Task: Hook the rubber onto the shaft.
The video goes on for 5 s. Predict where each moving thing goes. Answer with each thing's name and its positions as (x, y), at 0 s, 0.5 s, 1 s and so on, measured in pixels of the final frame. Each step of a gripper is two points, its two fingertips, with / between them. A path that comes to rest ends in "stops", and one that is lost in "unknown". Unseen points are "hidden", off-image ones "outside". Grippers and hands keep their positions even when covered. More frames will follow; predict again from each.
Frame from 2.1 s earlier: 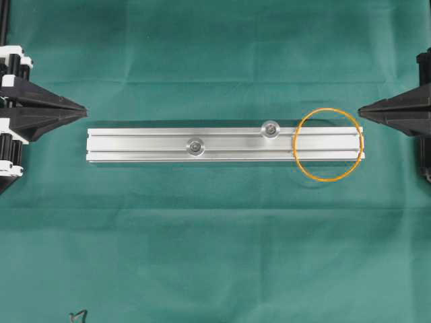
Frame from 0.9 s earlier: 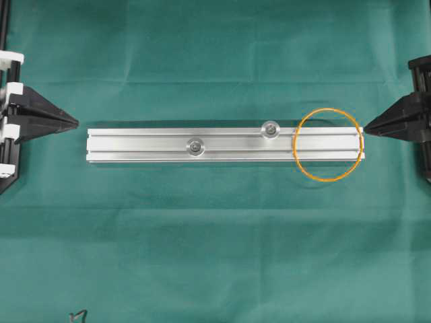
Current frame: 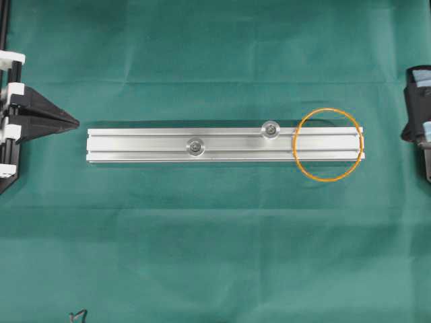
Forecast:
robot's right gripper: (403, 139)/(403, 137) (410, 137)/(410, 136) (411, 145)/(410, 127) (411, 160)/(409, 110) (402, 161)/(400, 111) (363, 162)/(361, 112) (351, 163)/(350, 113) (351, 165)/(350, 116) (343, 181)/(341, 135) (333, 196)/(330, 152) (333, 207)/(330, 165)

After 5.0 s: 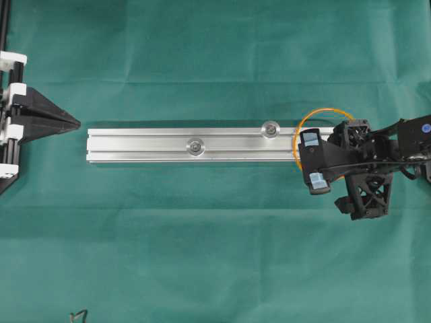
orange rubber ring: (328, 145) (328, 145) (328, 145) (328, 145) (329, 146) (331, 141) (331, 131) (330, 126) (324, 126) (314, 124) (290, 124)
robot's right gripper: (333, 208)/(330, 166) (327, 208)/(328, 167) (327, 200)/(327, 175) (327, 186)/(327, 183) (327, 186)/(327, 183) (334, 181)/(333, 177) (340, 162)/(340, 159) (340, 160)/(339, 156) (340, 159)/(340, 156) (328, 156)/(328, 152) (296, 157)/(296, 153)

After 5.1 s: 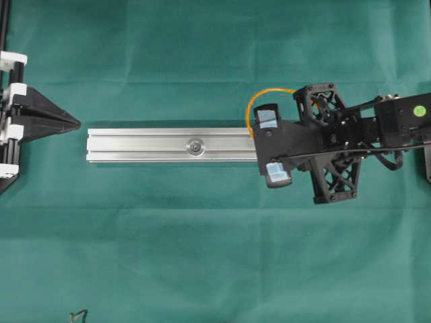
orange rubber ring: (284, 124) (283, 124) (276, 131) (277, 130) (275, 131) (270, 138) (268, 143) (269, 151) (269, 159) (270, 164) (271, 164)
robot's right gripper: (292, 156)/(291, 152) (289, 155)/(289, 152) (283, 159)/(282, 156) (283, 160)/(283, 157) (281, 161)/(280, 157) (277, 166)/(276, 162) (275, 172)/(275, 169) (275, 183)/(274, 179) (276, 196)/(276, 193) (272, 210)/(272, 207) (273, 213)/(272, 209)

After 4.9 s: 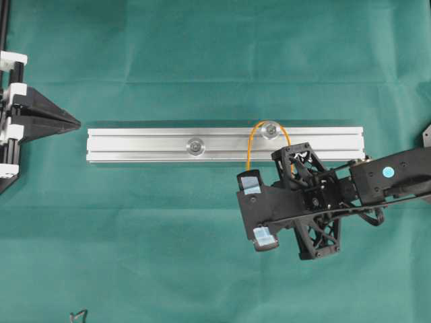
orange rubber ring: (271, 164) (270, 164) (270, 164) (270, 163) (260, 158) (247, 150) (239, 142) (236, 140) (233, 138) (230, 137) (228, 137)
robot's right gripper: (273, 213)/(272, 209) (272, 213)/(272, 209) (263, 211)/(264, 208) (261, 207)/(264, 205) (244, 199)/(246, 197) (211, 172)/(214, 170) (201, 160)/(204, 158) (194, 157)/(197, 156) (188, 157)/(190, 155) (183, 155)/(186, 154) (178, 153)/(181, 152)

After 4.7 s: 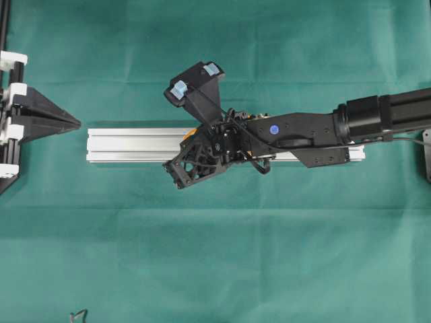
robot's right gripper: (181, 155)/(184, 154) (178, 154)/(181, 153) (180, 160)/(182, 159) (188, 165)/(191, 164) (210, 162)/(213, 161) (221, 160)/(224, 159) (220, 160)/(224, 158) (205, 166)/(239, 147) (204, 163)/(238, 143) (217, 147)/(253, 124) (222, 145)/(257, 119)

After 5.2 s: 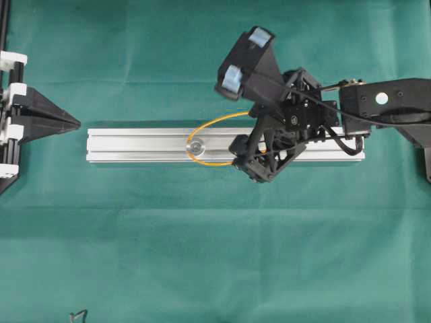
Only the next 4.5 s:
robot's right gripper: (225, 149)/(254, 115) (235, 152)/(253, 109) (264, 145)/(282, 100) (294, 139)/(310, 93) stops

